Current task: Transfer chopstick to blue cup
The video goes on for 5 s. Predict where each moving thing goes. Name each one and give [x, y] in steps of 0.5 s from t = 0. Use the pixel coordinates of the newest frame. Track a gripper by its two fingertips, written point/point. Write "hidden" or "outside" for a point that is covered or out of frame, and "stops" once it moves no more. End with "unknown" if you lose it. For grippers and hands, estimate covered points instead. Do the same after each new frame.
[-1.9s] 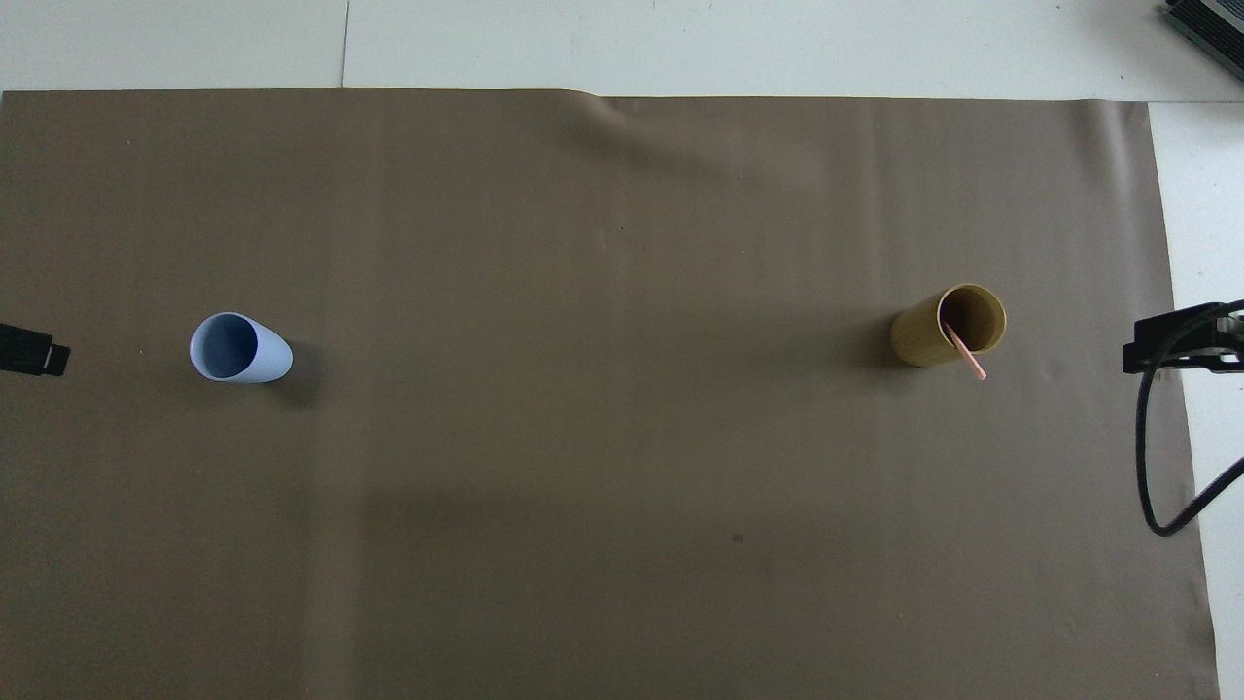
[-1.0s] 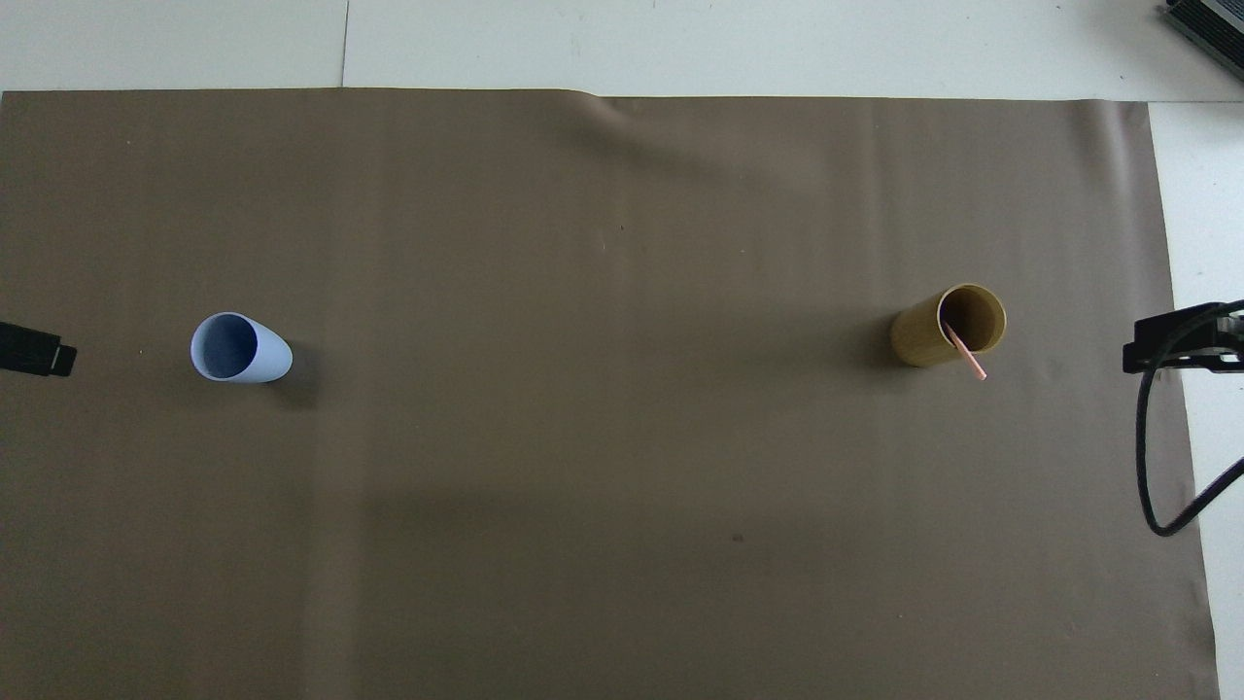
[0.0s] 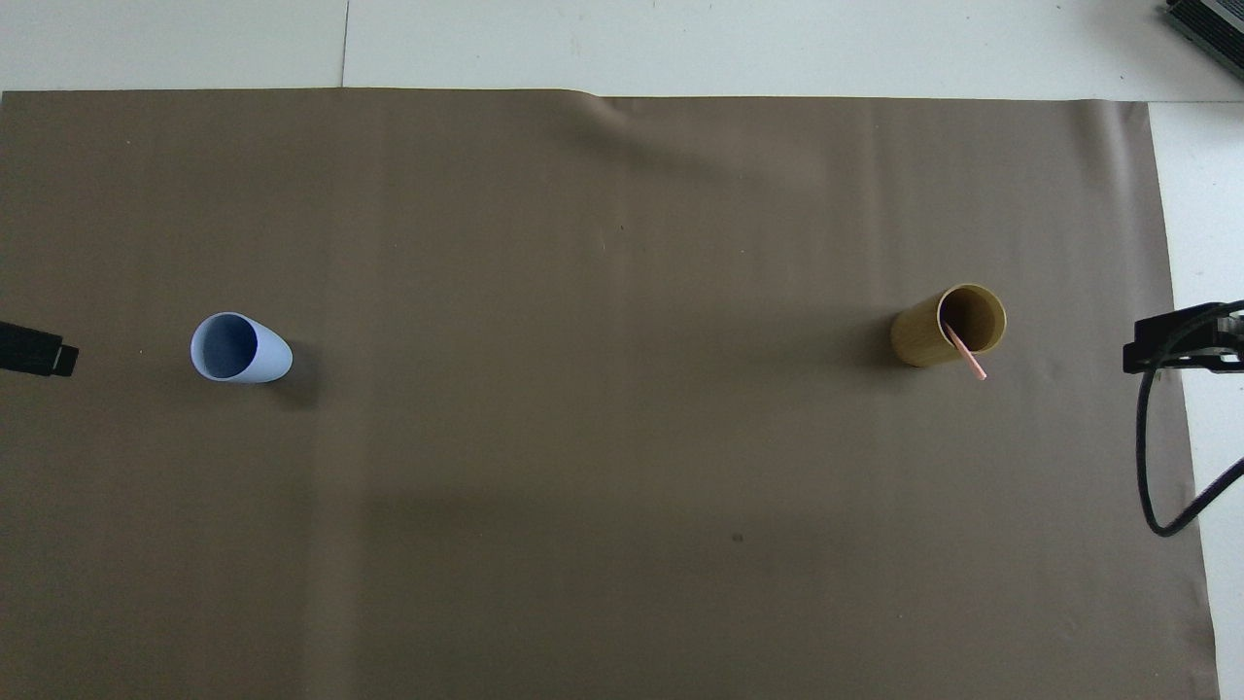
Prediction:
blue cup: [239, 348] [239, 348] [239, 348] [239, 348] [239, 348] [239, 348] [239, 348] [242, 344] [295, 337] [433, 348] [580, 371]
robot's left gripper: [52, 360]/outside [54, 361]/outside [66, 339]/outside [128, 318]/[27, 302] [162, 320]/[76, 309] [210, 320]/[137, 313] [230, 338]/[170, 333] [214, 345]/[207, 344] [240, 338]/[236, 338] [403, 339]/[400, 339] [558, 369]/[554, 369]

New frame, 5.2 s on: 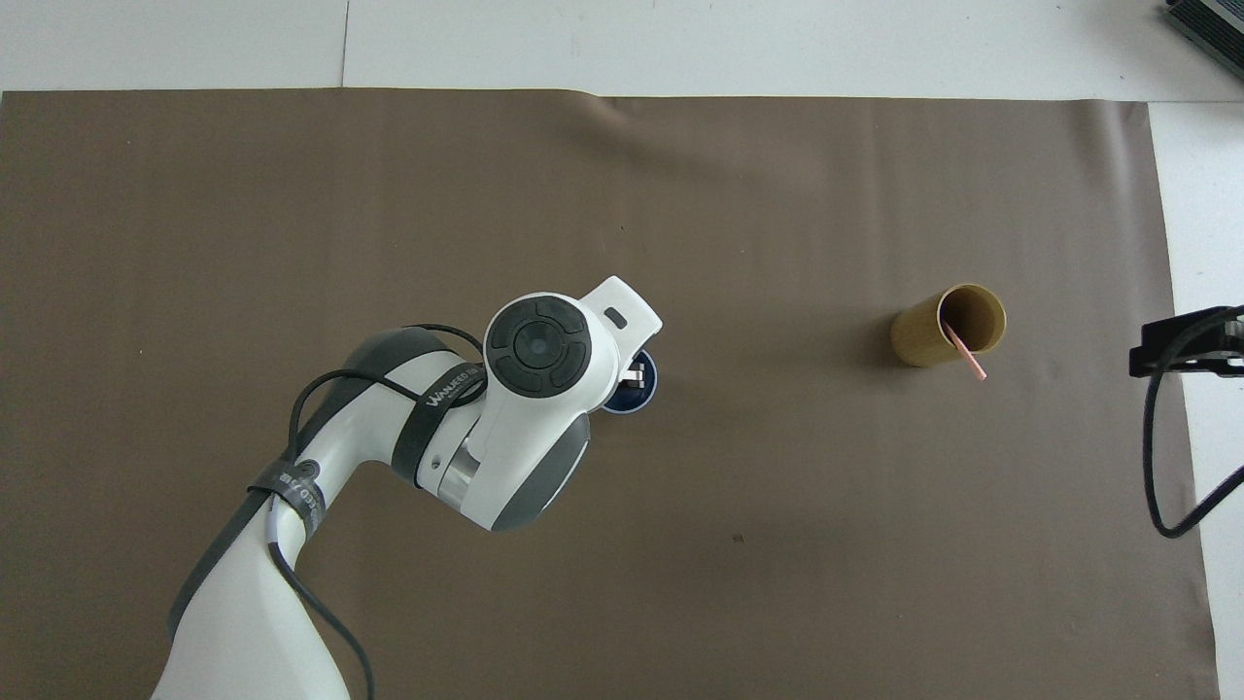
pink chopstick: [958, 344] [958, 344] [958, 344] [958, 344] [958, 344] [958, 344] [958, 344] [958, 343] [966, 342] [973, 338] [1009, 343]
robot's left gripper: [589, 377]/[585, 377] [629, 365]/[595, 366] [588, 336]/[510, 341] [413, 331]/[330, 327] [211, 311]/[113, 300] [93, 318]/outside [95, 321]/outside stops
robot's right gripper: outside/[1140, 363] outside/[1140, 363] outside/[1136, 363] [1217, 360]/[1103, 344] [1119, 340]/[1024, 325] [1034, 361]/[953, 343] [1019, 377]/[943, 360] [982, 375]/[963, 370] [977, 370]/[971, 368] [997, 363]/[989, 361] [1057, 390]/[1049, 388]

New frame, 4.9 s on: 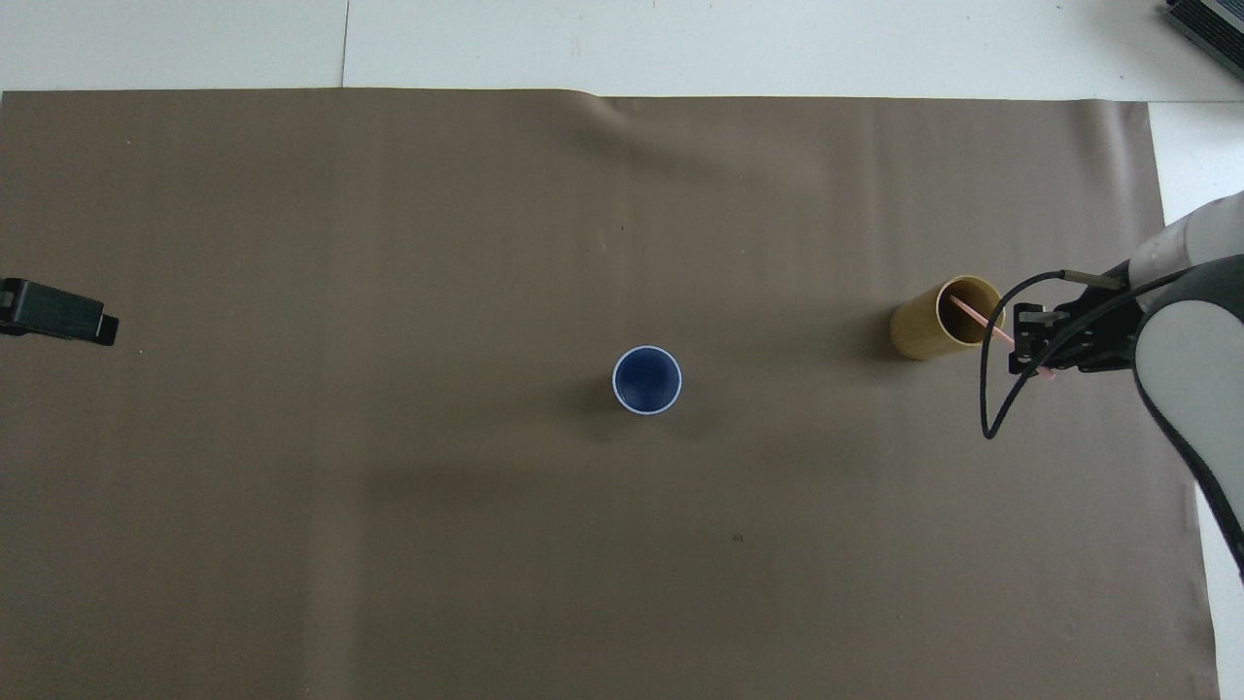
pink chopstick: [1001, 336] [1035, 368] [923, 413] [727, 435] [628, 414] [634, 408] [638, 410] stops
robot's right gripper: [1047, 379]/[1039, 377] [1073, 424]/[1064, 422] [922, 447]/[914, 442] [717, 448]/[710, 442] [619, 429]/[613, 423] [621, 423]/[615, 416] [645, 429]/[626, 409] [738, 398]/[660, 351] [897, 319]/[800, 297] [1032, 310]/[926, 295] [1152, 330]/[1036, 309]

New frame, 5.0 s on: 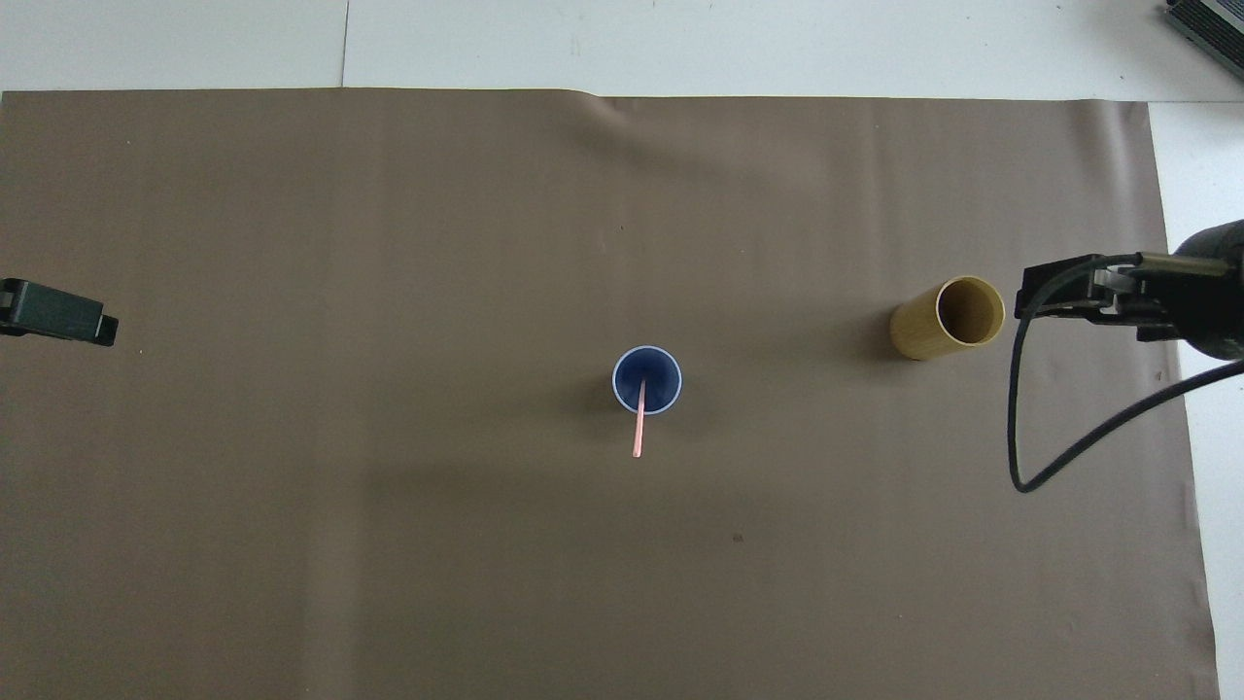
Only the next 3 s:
robot's right gripper: [1162, 334]/[1045, 312] [1242, 358]/[1120, 346] [1225, 362]/[1104, 354] [1231, 374]/[1112, 363] outside/[1138, 356] stops

